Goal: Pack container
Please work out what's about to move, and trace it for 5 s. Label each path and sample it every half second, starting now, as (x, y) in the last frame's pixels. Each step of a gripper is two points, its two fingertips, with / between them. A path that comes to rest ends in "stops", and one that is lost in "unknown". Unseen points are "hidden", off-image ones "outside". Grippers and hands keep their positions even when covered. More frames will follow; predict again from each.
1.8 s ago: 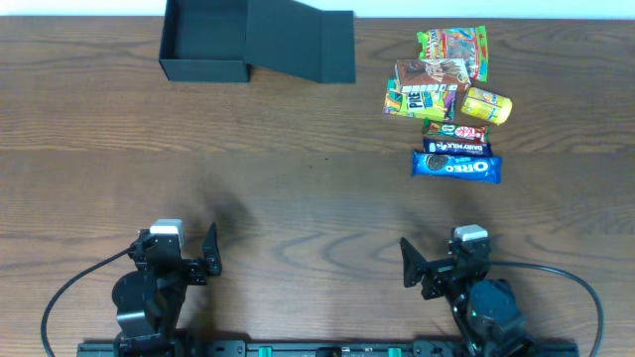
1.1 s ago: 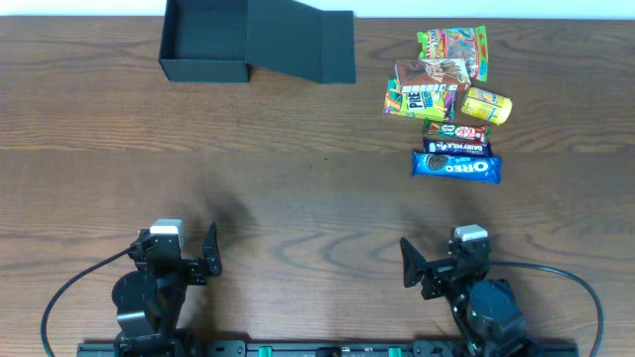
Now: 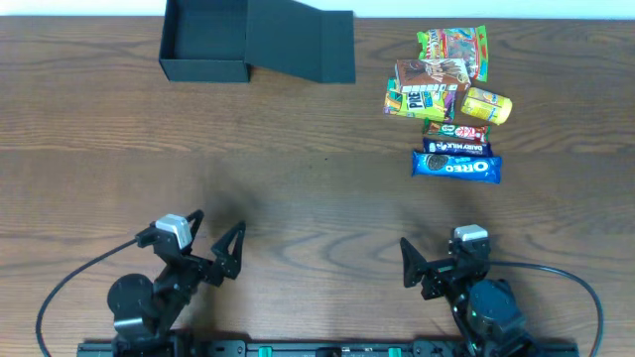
black box with hinged lid: (252, 41) (252, 41) (252, 41) (256, 54) (263, 72) (272, 92) (272, 92) (271, 93) (264, 93) (263, 87) (282, 86)
left gripper: (201, 210)/(243, 222) (171, 131)/(217, 129) (198, 14)/(208, 18) (224, 54)/(230, 56) (240, 80)/(246, 80) (235, 79)/(244, 79) (192, 54)/(207, 53) (171, 93)/(198, 91) (167, 96)/(179, 94) (183, 113)/(193, 107) (230, 126)/(242, 118)

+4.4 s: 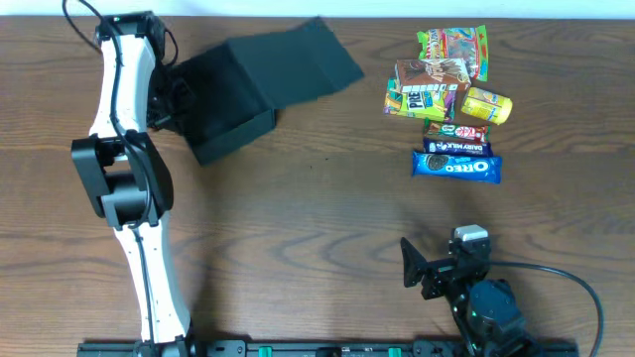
black box with hinged lid: (258, 87) (281, 85) (289, 89) (298, 93) (303, 95) (303, 95) (297, 96) (309, 106) (316, 114) (309, 121) (306, 125)
left gripper: (172, 109)/(183, 103) (226, 129)/(237, 121) (245, 113)/(260, 108) (263, 97)/(283, 95) (265, 93)/(289, 93) (244, 106)/(268, 107) (238, 118)/(256, 118) (255, 133)/(268, 132) (262, 134)/(278, 134) (261, 126)/(281, 126) (261, 118)/(285, 118)

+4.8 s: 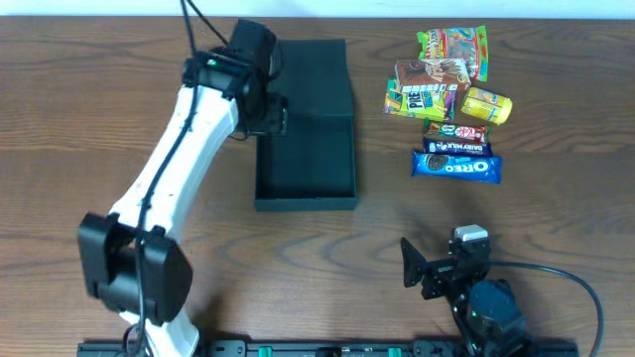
left gripper: (260, 121)/(284, 121) (264, 113)/(286, 113) (267, 105)/(288, 105) (270, 96)/(290, 96) (272, 90)/(292, 90) (272, 90)/(292, 90) (271, 93)/(291, 93) stops
right gripper: (403, 238)/(453, 229) (420, 220)/(465, 220) (438, 201)/(477, 211) (453, 179)/(474, 170) (446, 159)/(443, 117) (468, 89)/(466, 56) (474, 76)/(469, 46) (480, 63)/(472, 36) (473, 65)/(467, 41) (466, 67)/(462, 46) (462, 67)/(461, 52)

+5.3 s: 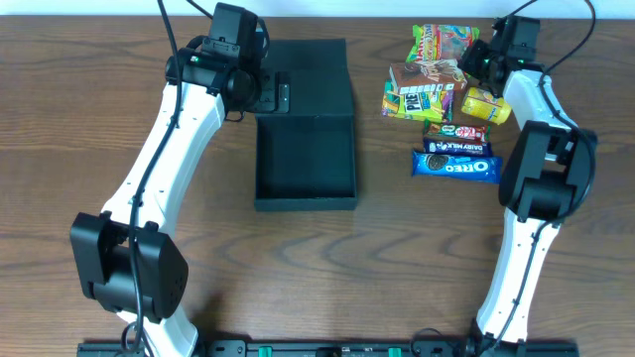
colourful Haribo bag: (443, 51) (449, 39) (456, 27) (376, 85) (314, 132) (291, 154) (294, 160) (297, 165) stops
brown Pocky box: (428, 76) (419, 74) (382, 86) stops
left gripper: (266, 94)/(286, 94) (266, 94)/(286, 94) (266, 94)/(286, 94) (202, 81)/(222, 81) (188, 83)/(208, 83) (184, 85)/(204, 85) (187, 89)/(206, 89) stops
right gripper: (463, 65)/(464, 56) (467, 46)/(469, 39) (479, 16)/(479, 9) (393, 69)/(390, 63) (327, 118)/(324, 112) (335, 136)/(323, 123) (391, 134)/(365, 109) (437, 140)/(401, 103) (440, 173)/(412, 131) (436, 178)/(416, 138) (433, 175)/(418, 142)

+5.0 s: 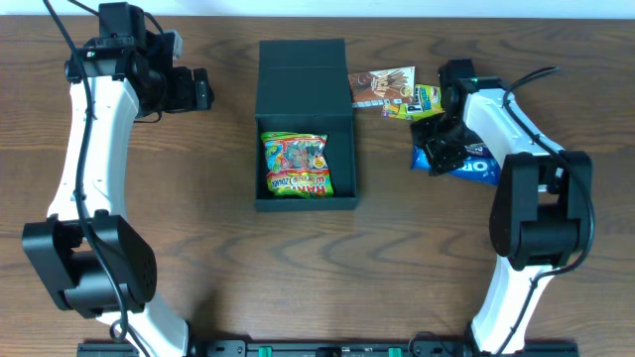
blue Oreo pack: (455, 165) (444, 133) (433, 101) (413, 94) (379, 125) (344, 155) (337, 162) stops
brown Pocky box: (382, 87) (382, 88) (382, 88) (382, 88) (382, 88) (382, 88) (382, 88) (382, 88) (382, 88) (377, 87) (365, 85)
right gripper: (433, 175)/(418, 142) (429, 149)/(414, 122) (425, 124)/(410, 103) (410, 117)/(394, 102) (377, 138)/(358, 128) (344, 159)/(323, 153) (390, 110)/(371, 99) (420, 85)/(403, 66) (411, 90)/(393, 73) (400, 91)/(384, 78) (388, 84)/(377, 74)

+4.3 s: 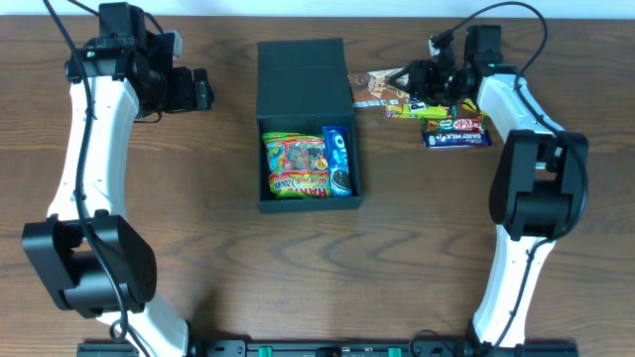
brown Pocky box: (382, 87) (370, 85) (357, 84) (342, 90) (316, 129) (302, 138) (299, 139) (297, 144) (307, 142) stops
right gripper: (405, 93)/(387, 79) (393, 87)/(380, 76) (381, 80)/(373, 72) (366, 83)/(362, 77) (339, 120)/(335, 114) (319, 129)/(316, 123) (312, 131)/(309, 125) (329, 136)/(307, 117) (371, 128)/(342, 102) (373, 130)/(349, 109) (363, 134)/(346, 121)

